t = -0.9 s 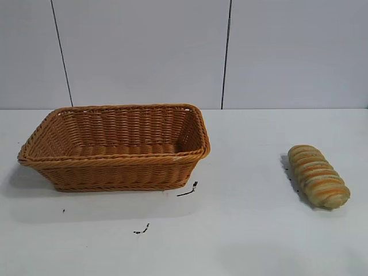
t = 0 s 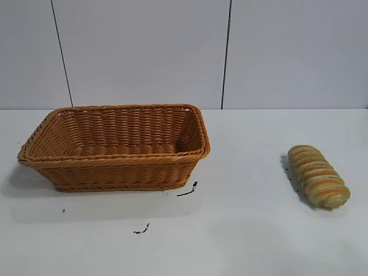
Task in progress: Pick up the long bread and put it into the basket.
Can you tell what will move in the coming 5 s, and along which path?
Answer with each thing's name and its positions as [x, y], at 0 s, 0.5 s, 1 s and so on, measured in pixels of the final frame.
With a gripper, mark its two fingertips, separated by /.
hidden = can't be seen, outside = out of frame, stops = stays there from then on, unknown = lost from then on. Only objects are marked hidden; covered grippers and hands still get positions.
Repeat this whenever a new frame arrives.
long striped bread: [318, 176] [318, 176] [318, 176] [318, 176] [311, 158] [295, 114] [279, 70] [205, 63] [134, 94] [118, 122] [118, 136]
black robot gripper: outside outside [335, 107]/[367, 107] [307, 157]/[351, 155] [286, 169]/[333, 166] [276, 125]/[313, 122] [266, 81]/[292, 77] [199, 76]/[214, 70] [140, 109]/[143, 101] [130, 138]/[128, 128] [124, 151]/[126, 139]

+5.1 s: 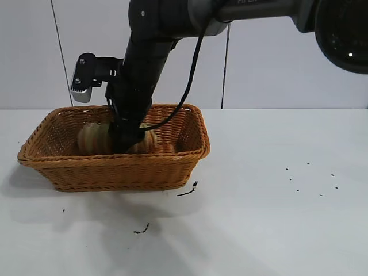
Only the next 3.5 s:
long striped bread: [117, 140] [114, 152] stops
black robot gripper: [121, 154]/[124, 141] [114, 131]/[128, 120] [105, 72]/[149, 62] [194, 72]/[238, 71] [270, 74]/[314, 73] [286, 76]/[332, 76] outside outside

